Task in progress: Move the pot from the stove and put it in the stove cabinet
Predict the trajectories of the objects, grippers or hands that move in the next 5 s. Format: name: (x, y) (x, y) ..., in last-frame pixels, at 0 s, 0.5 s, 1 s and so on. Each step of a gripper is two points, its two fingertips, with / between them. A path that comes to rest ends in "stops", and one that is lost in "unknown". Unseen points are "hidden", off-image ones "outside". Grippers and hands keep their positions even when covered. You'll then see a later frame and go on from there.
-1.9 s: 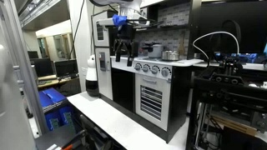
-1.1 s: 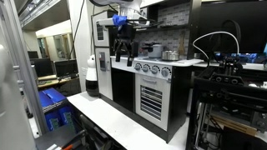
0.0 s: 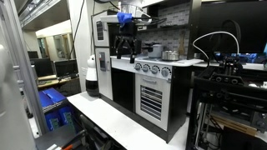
gripper: (132, 64)/(120, 60) (133, 61)/(117, 58) (128, 67)/(111, 66) (131, 73)/(116, 78) (136, 69)/(123, 76) (138, 72)/(125, 79) (138, 71)/(125, 78) (136, 71)/(124, 79) (137, 72)/(126, 80) (142, 72)/(131, 80) (144, 76)/(134, 84)

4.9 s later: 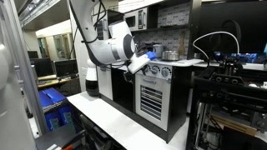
gripper: (143, 75)/(133, 83) (146, 77)/(137, 86) (146, 79)/(137, 88) (146, 80)/(138, 89) (143, 82)/(135, 91) (141, 81)/(132, 91) (137, 68)/(128, 77) (129, 69)/(120, 79) (122, 76)/(114, 85) (122, 70)/(116, 79) (120, 67)/(116, 76)

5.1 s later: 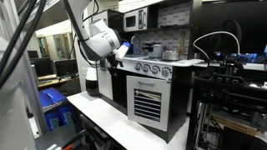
grey oven door with window: (148, 102) (148, 102) (148, 102) (148, 102) (148, 102) (148, 102) (148, 102) (148, 102) (147, 103) (146, 104) (145, 107)
gripper: (121, 67)/(117, 76) (123, 65)/(119, 73) (124, 70)/(120, 77) (127, 74)/(123, 81) (130, 78)/(126, 85) (131, 79)/(127, 86) (130, 81)/(126, 88) (128, 81)/(123, 87) (128, 83)/(123, 89) (127, 84)/(121, 91) (132, 87)/(125, 94)

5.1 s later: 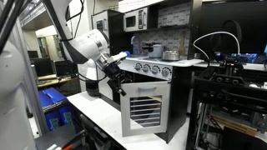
grey oven door with window: (145, 108) (146, 111) (149, 114) (153, 117) stops
gripper: (132, 87)/(125, 95) (134, 89)/(126, 96) (137, 92)/(128, 100) (144, 97)/(133, 104) (142, 95)/(130, 104) (132, 82)/(121, 89) (133, 65)/(123, 72) (145, 50)/(136, 58) (160, 45)/(151, 52) (161, 45)/(152, 52) (160, 43)/(151, 50)

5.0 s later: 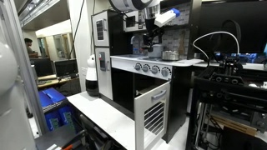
small shiny steel pot: (171, 55) (171, 55) (171, 55) (171, 55) (171, 55) (171, 55) (170, 55) (169, 54) (168, 53) (165, 48) (157, 42)
gripper: (160, 43)/(151, 50) (160, 39)/(152, 44) (166, 43)/(159, 48) (166, 47)/(160, 52) (167, 50)/(160, 55) (167, 51)/(161, 56) (167, 54)/(161, 59) (165, 56)/(162, 59) (164, 58)/(163, 58) (163, 54)/(162, 54) (154, 46)/(154, 46)

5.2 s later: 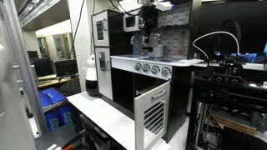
small shiny steel pot: (151, 40) (132, 40) (124, 54) (123, 72) (123, 82) (128, 85) (133, 87) (138, 89) (141, 90) stops
gripper: (148, 43)/(148, 43) (128, 42)/(128, 42) (120, 57)/(119, 57) (118, 75)/(118, 75) (118, 87)/(118, 87) (123, 90)/(123, 91) (127, 93)/(127, 94) (132, 95)/(132, 96) (135, 97)/(135, 97) (137, 98)/(136, 98) (136, 99)/(136, 99)

